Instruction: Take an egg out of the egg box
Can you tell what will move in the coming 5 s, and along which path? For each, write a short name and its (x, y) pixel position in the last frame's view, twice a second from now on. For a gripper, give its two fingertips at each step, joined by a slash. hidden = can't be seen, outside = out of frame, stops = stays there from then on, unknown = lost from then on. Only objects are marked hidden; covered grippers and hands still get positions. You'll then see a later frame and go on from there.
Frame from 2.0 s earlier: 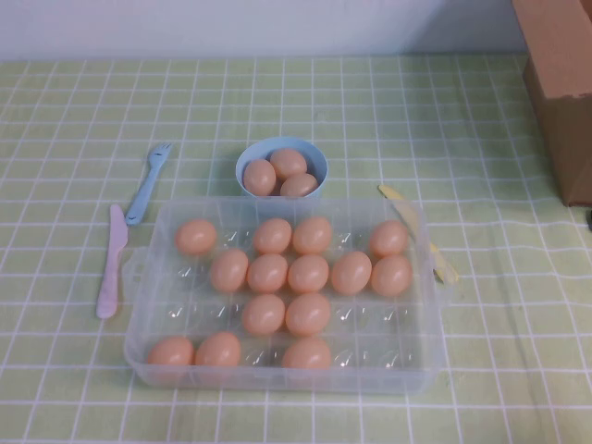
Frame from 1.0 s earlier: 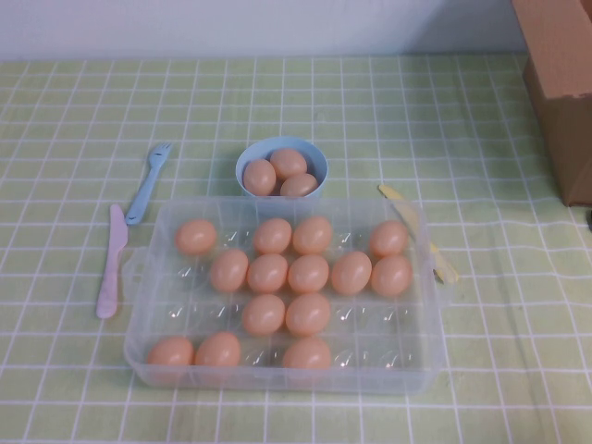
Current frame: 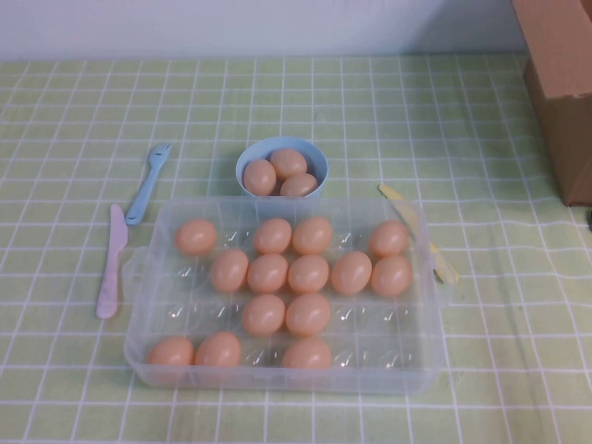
brown egg: (351, 273) (351, 273) (351, 273) (351, 273) (351, 273) (351, 273) (351, 273) (351, 273) (351, 273) (331, 185) (290, 141)
robot's right gripper: outside outside outside (525, 326)/(525, 326) (380, 288)/(381, 286) (353, 293)/(346, 249) (354, 283)/(346, 243) (355, 292)/(347, 253) (353, 291)/(348, 259) (323, 201)/(336, 169) (273, 143)/(303, 131)

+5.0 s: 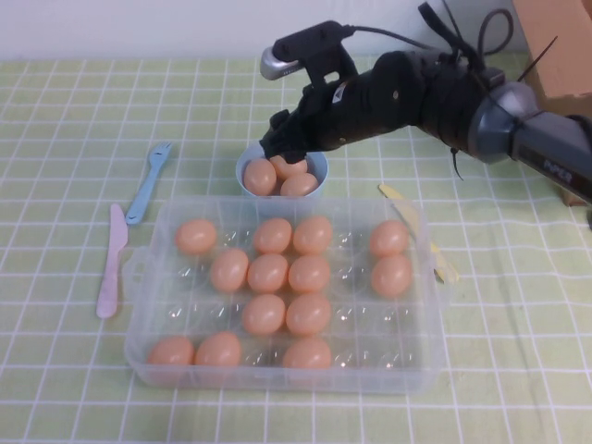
brown egg: (290, 141) (291, 149) (287, 160) stops
robot's right gripper: (273, 143)/(303, 131) (275, 153)/(302, 143) (273, 165)/(306, 152) (269, 142)/(313, 124) (347, 176)/(349, 174) (488, 261)/(489, 260) (579, 362)/(579, 362) outside outside outside outside

